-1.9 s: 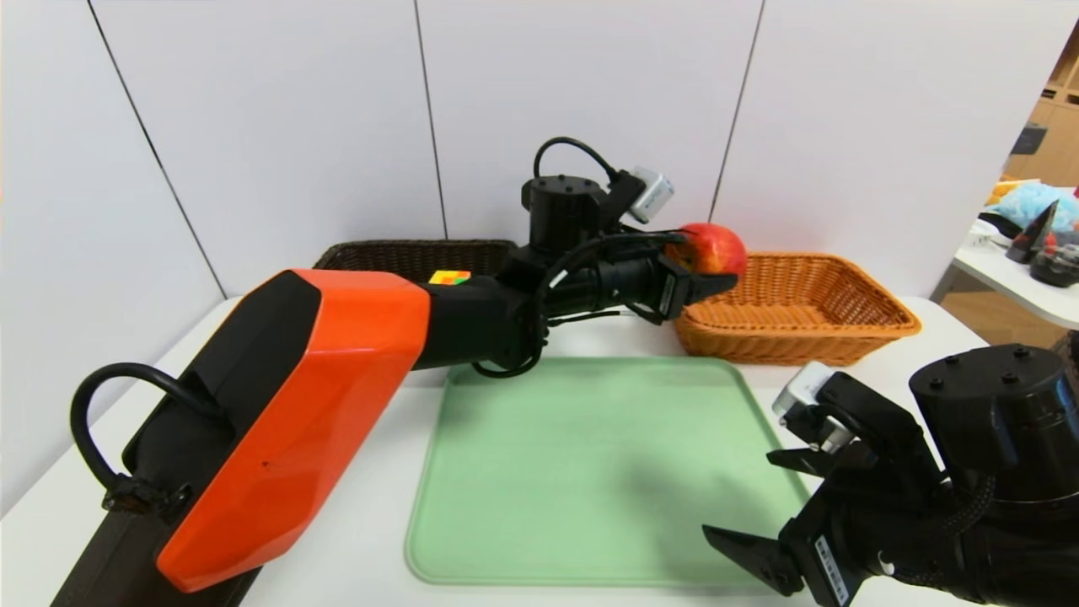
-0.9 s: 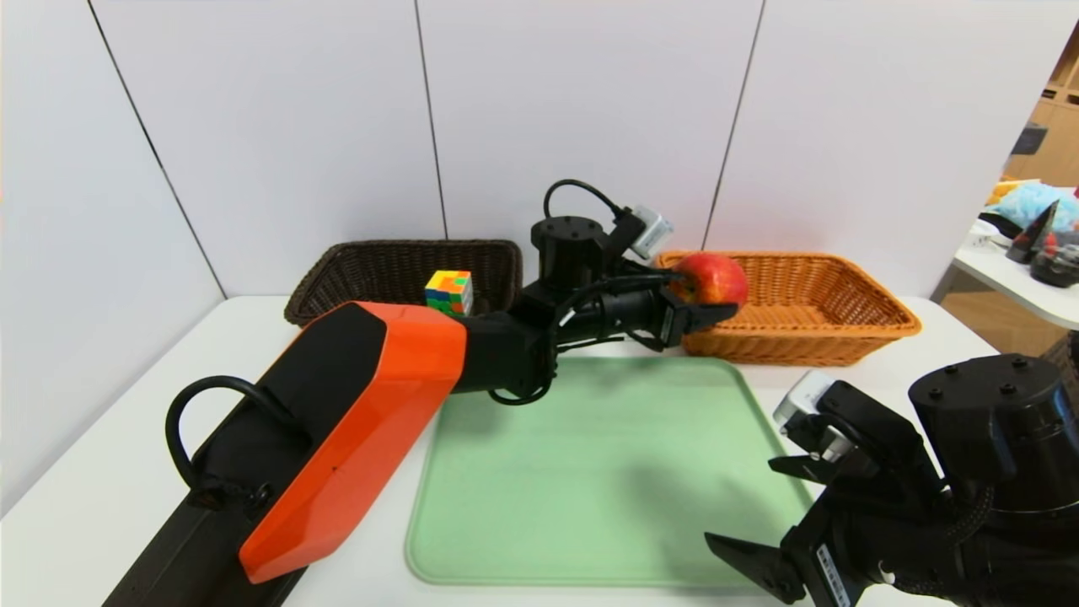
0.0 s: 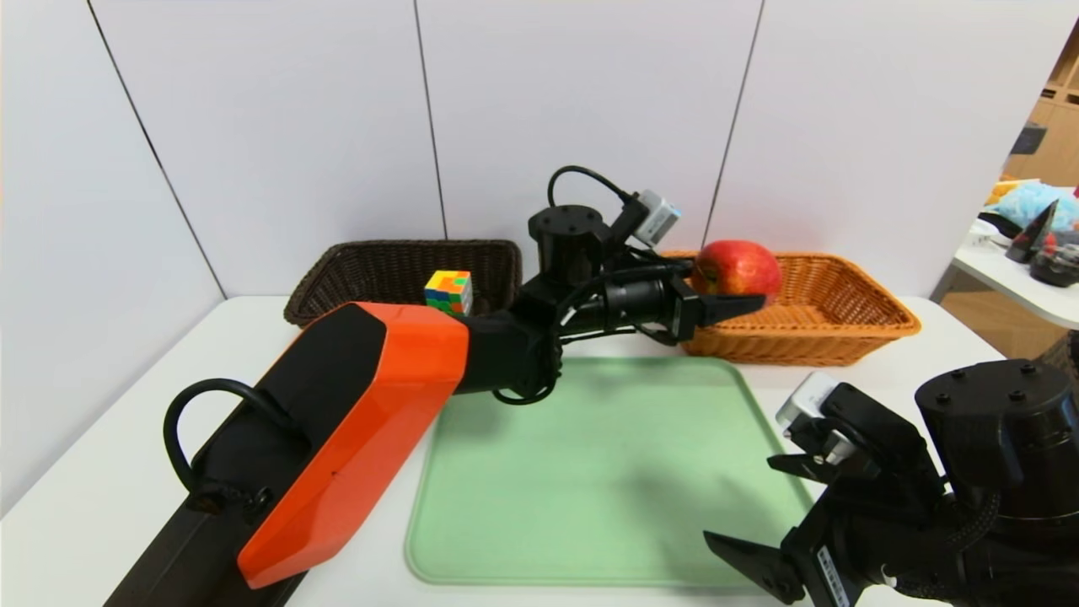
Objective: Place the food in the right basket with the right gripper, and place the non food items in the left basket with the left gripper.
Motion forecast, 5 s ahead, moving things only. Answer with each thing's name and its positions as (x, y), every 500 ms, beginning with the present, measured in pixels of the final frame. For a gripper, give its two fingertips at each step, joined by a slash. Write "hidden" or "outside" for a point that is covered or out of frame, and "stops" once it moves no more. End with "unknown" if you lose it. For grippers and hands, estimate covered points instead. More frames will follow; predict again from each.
red apple: (737, 278) (738, 275) (736, 291) (715, 282) (692, 269) (669, 255) (604, 275) (558, 332) (559, 369) (571, 399) (581, 417)
left gripper: (765, 300)/(740, 265) (767, 297)/(742, 262) (764, 313)/(739, 278) (743, 301)/(720, 269) (720, 284)/(698, 256) (696, 268)/(676, 244) (634, 287)/(615, 262) (591, 345)/(571, 315) (593, 384)/(574, 351) (606, 417)/(587, 381) (616, 438)/(597, 400)
right gripper: (703, 535)/(765, 460) (703, 538)/(765, 463) (703, 538)/(765, 464) (701, 532)/(764, 458) (699, 525)/(762, 452) (696, 518)/(760, 446) (693, 509)/(757, 438) (692, 495)/(756, 426) stops

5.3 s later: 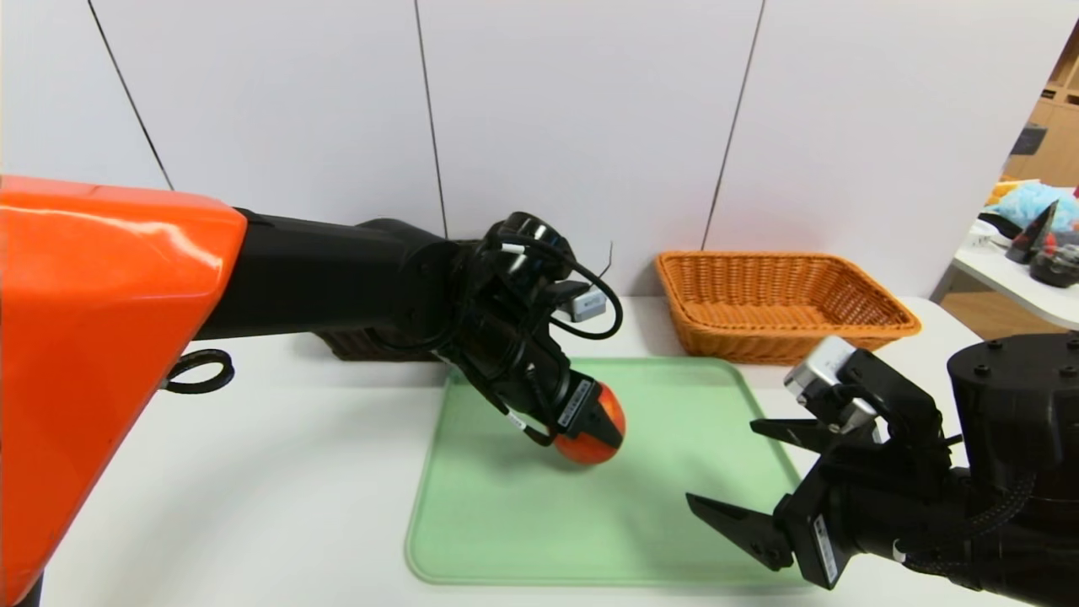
left gripper: (620, 445)/(602, 406) (619, 453)/(601, 415) (623, 442)/(604, 405) (576, 438)/(559, 408) (493, 445)/(479, 425) (425, 451)/(414, 439) (420, 455)/(409, 444) stops
right gripper: (685, 496)/(749, 425) (685, 498)/(749, 426) (682, 493)/(746, 421) (650, 476)/(714, 406) (599, 454)/(663, 387) (555, 433)/(620, 369) (539, 416)/(607, 359) (532, 406)/(601, 357) (534, 412)/(601, 366) (535, 428)/(599, 378) (536, 444)/(596, 390)

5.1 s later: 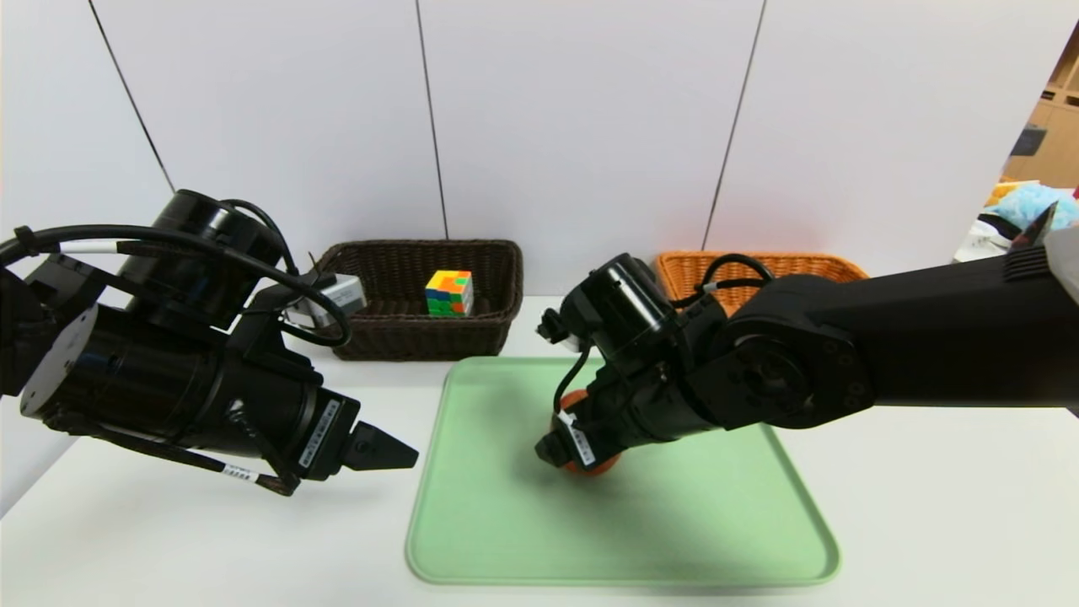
red apple: (587, 433) (584, 435) (611, 374) (660, 337) (712, 304) (764, 270) (767, 290) (768, 290) (764, 293) (755, 296) (749, 297)
left gripper: (418, 457)/(408, 447) (418, 457)/(408, 447) (417, 458)/(407, 448) (417, 459)/(407, 449) (417, 460)/(407, 450) (418, 460)/(408, 450) (420, 459)/(410, 450) (421, 459)/(411, 449) (421, 459)/(411, 449) (405, 445)/(395, 435) (354, 452)/(310, 429)
right gripper: (536, 449)/(595, 393) (542, 449)/(589, 405) (571, 385)/(614, 349) (621, 343)/(660, 313) (675, 304)/(710, 280) (728, 266)/(760, 248) (735, 283)/(764, 266) (737, 285)/(765, 268) (735, 280)/(762, 263) (745, 268)/(767, 255) (788, 284)/(814, 271)

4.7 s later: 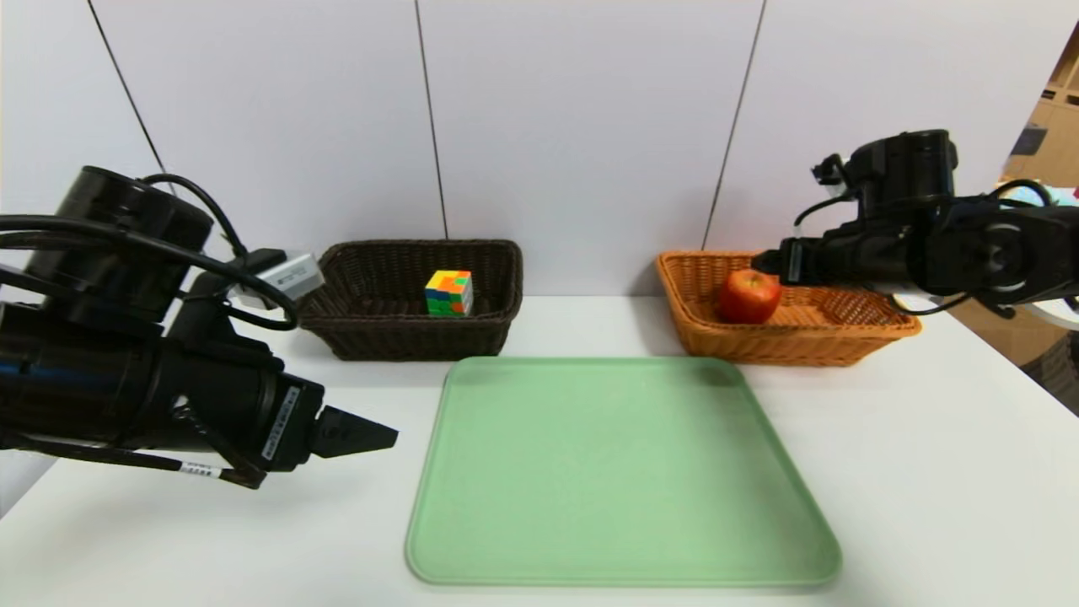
left gripper: (398, 438)/(388, 428) (316, 464)/(243, 430) (238, 526)/(138, 481) (178, 579)/(72, 534) (111, 605)/(17, 577) outside outside outside outside outside outside
right gripper: (750, 263)/(769, 251) (820, 302)/(853, 289) (964, 408)/(1022, 405) (1057, 465)/(1077, 452) outside outside outside outside outside outside outside

